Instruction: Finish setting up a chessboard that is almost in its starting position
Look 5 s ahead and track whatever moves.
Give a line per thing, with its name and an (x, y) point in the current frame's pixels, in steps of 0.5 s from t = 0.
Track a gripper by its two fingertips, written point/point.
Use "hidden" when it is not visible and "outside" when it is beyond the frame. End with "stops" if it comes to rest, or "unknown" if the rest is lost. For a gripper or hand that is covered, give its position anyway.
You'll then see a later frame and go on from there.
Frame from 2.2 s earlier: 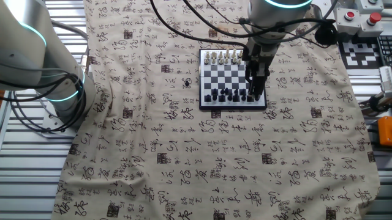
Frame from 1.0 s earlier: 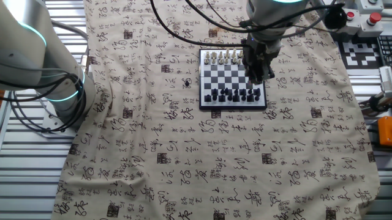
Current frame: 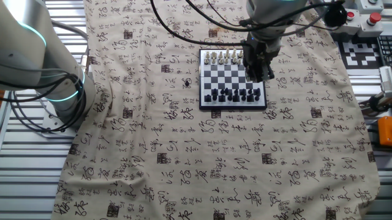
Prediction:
black robot gripper: (248, 79)/(256, 82) (248, 78)/(256, 82) (248, 78)/(255, 82) (248, 78)/(255, 82) (245, 75)/(252, 79) (231, 72)/(238, 75) (204, 68)/(210, 72) (195, 70)/(201, 74) (190, 73)/(196, 76) stops

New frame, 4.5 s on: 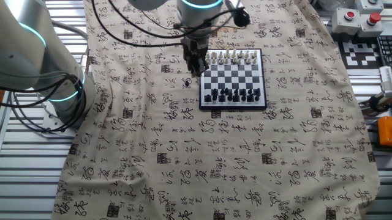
black robot gripper: (192, 73)/(198, 77) (192, 73)/(198, 78) (191, 73)/(197, 78) (191, 74)/(196, 79) (190, 76)/(195, 81) (189, 78)/(194, 83) (188, 80)/(193, 85) stops

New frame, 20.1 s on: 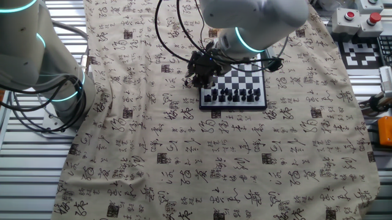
black robot gripper: (186, 79)/(189, 87) (186, 79)/(189, 87) (186, 80)/(188, 86) (186, 81)/(187, 84) (186, 81)/(188, 84) (187, 80)/(189, 84) (187, 79)/(190, 83) (187, 79)/(190, 83) (187, 78)/(190, 82) (187, 76)/(190, 79) (187, 74)/(190, 78)

